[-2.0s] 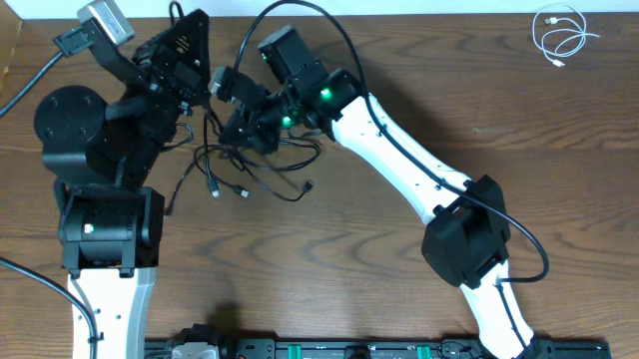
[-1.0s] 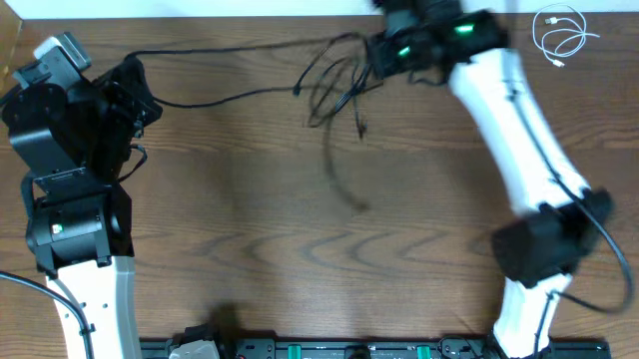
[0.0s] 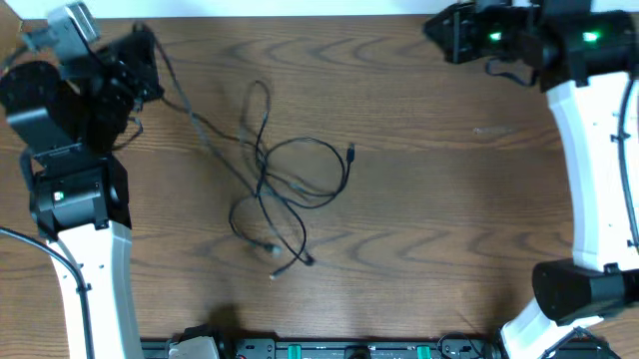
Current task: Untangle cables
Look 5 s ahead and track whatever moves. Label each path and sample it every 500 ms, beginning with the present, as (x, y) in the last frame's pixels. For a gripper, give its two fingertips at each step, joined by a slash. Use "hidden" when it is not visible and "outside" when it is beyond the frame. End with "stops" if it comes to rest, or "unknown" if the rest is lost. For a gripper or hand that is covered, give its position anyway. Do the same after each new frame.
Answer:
long black cable: (255, 175) (212, 105) (208, 140) (218, 135) (221, 132) (222, 145) (221, 161) (230, 169) (261, 161) (298, 134) (294, 133)
short black cable: (285, 199) (230, 125) (225, 165) (235, 160) (232, 157) (228, 161) (223, 171) (223, 176) (247, 161) (311, 125) (305, 130)
robot's left gripper: (145, 23)/(147, 23) outside outside outside outside outside outside (176, 20)/(177, 20) (209, 91)/(210, 91) (160, 124)/(162, 123) (105, 136)/(107, 135)
robot's right gripper: (419, 32)/(425, 30) (347, 55)/(371, 43) (283, 85)/(309, 74) (272, 108)/(305, 108) (264, 106)/(293, 108) (238, 137)/(265, 141) (246, 162)/(252, 164) (258, 154)/(258, 154) (343, 44)/(343, 44) (455, 15)/(455, 15) outside

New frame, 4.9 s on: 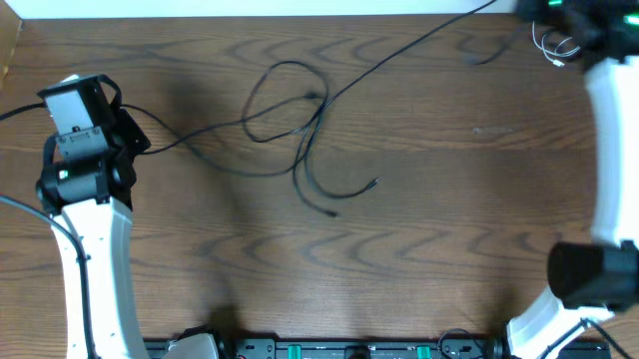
long black cable: (292, 132) (302, 140) (299, 145) (293, 149) (286, 154) (319, 152) (319, 152) (319, 152) (319, 152) (321, 151) (324, 149)
short black cable: (298, 125) (332, 150) (329, 143) (316, 129) (302, 115) (300, 112) (300, 112) (300, 112) (300, 112) (296, 109) (288, 102)
robot's left gripper: (107, 133)/(109, 132) (90, 149)/(92, 148) (75, 165)/(77, 163) (134, 120)/(137, 119) (153, 111)/(171, 106) (230, 125)/(255, 126) (267, 135)/(290, 134) (280, 119)/(294, 116) (281, 120)/(295, 117) (284, 121)/(288, 120) (287, 92)/(289, 91)
robot's right gripper: outside outside outside (505, 6)/(505, 6) (458, 37)/(459, 37) (437, 46)/(472, 51) (437, 51)/(472, 57) (438, 53)/(474, 59) (440, 57)/(477, 63) (440, 58)/(477, 64) (428, 61)/(466, 65)

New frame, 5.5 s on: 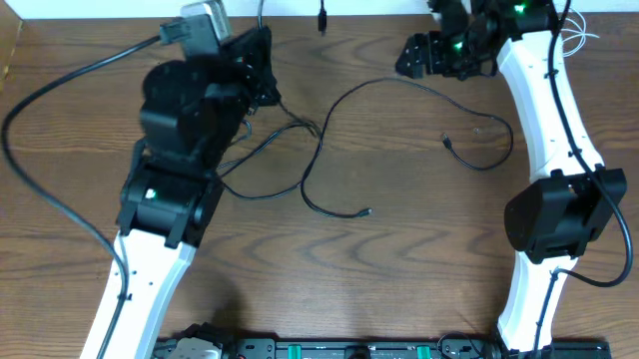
long black cable: (327, 148) (322, 154) (319, 155) (319, 153) (331, 149) (380, 138) (381, 135) (381, 131) (380, 127) (379, 123) (371, 118)
short black cable: (280, 95) (255, 98) (250, 98) (260, 96) (282, 93) (345, 84) (350, 81) (351, 77) (350, 73) (349, 70) hidden
robot's left gripper: (263, 26)/(265, 26) outside outside outside (205, 80)/(218, 74) (225, 120)/(255, 112) (264, 139)/(290, 145) (268, 141)/(289, 150) (268, 139)/(282, 145) (268, 142)/(269, 142) (251, 139)/(252, 140)
robot's right gripper: (394, 69)/(429, 68) (342, 92)/(373, 79) (291, 143)/(297, 113) (275, 114)/(275, 114) (342, 52)/(342, 52) (366, 51)/(366, 51) (382, 40)/(382, 40) (383, 46)/(383, 46) (383, 45)/(383, 45) outside outside

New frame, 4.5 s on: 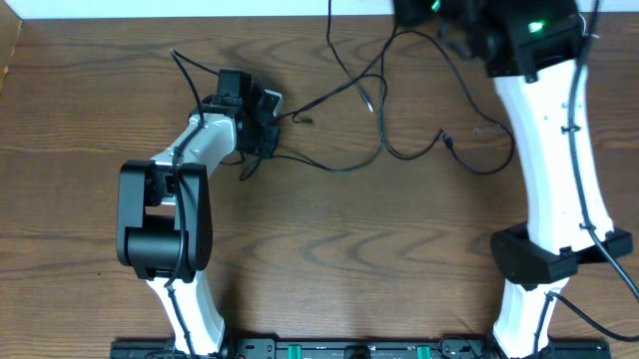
short black cable: (349, 70) hidden hidden (575, 57) (591, 96) (607, 135) (627, 110) (605, 126) (598, 124) stops
robot's left gripper: (268, 142)/(269, 142) (251, 139)/(252, 140) (231, 125)/(251, 129) (200, 79)/(232, 86) (207, 80)/(241, 87) (218, 80)/(252, 88) (218, 80)/(252, 87) (219, 81)/(252, 87) (220, 81)/(254, 88) (223, 87)/(256, 93) (207, 99)/(241, 100)
robot's right gripper: outside outside outside outside outside outside outside outside outside outside (516, 14)/(552, 16)

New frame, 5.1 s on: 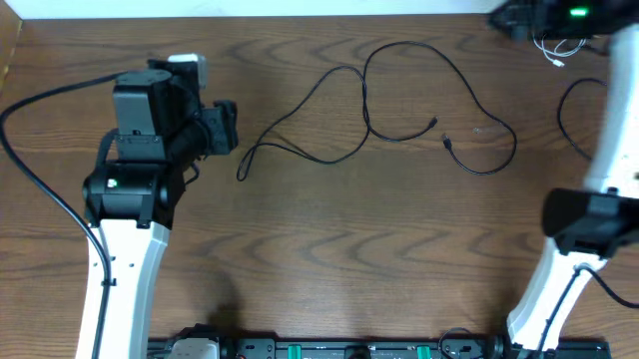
long black cable: (371, 120) (371, 120) (371, 120) (371, 120) (371, 120) (373, 122) (435, 113) (494, 110) (527, 119) (547, 125) (547, 125)
robot's left gripper: (200, 109)/(234, 108) (180, 136)/(213, 130) stops
robot's right gripper: (484, 20)/(519, 18) (390, 60)/(417, 56) (360, 101)/(378, 97) (360, 121)/(378, 118) (363, 130)/(376, 128) (373, 133)/(373, 133) (414, 70)/(414, 70) outside outside (590, 76)/(612, 83) (475, 105)/(503, 110)

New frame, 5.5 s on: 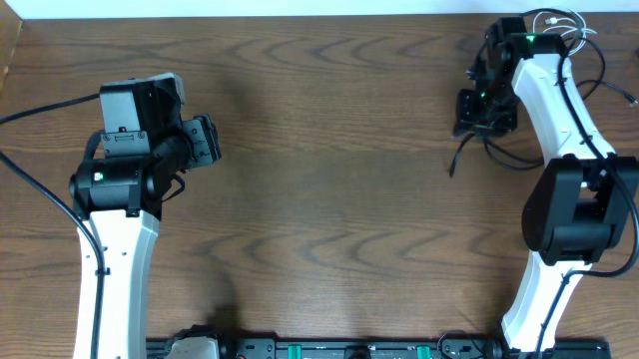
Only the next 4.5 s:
long black cable: (547, 125) (547, 125) (547, 125) (551, 123) (562, 112) (570, 115) (576, 127) (579, 135) stops
robot's left gripper: (181, 135)/(214, 129) (182, 135)/(215, 129) (185, 137)/(217, 131) (185, 137)/(217, 131) (185, 137)/(217, 131) (184, 129)/(216, 122) (184, 129)/(216, 122) (177, 131)/(223, 120) stops
robot's right gripper: (457, 132)/(474, 134) (503, 100)/(521, 105) (436, 135)/(463, 138) (470, 135)/(470, 135) outside outside outside (574, 52)/(627, 66) (448, 75)/(502, 64) (462, 72)/(524, 61)

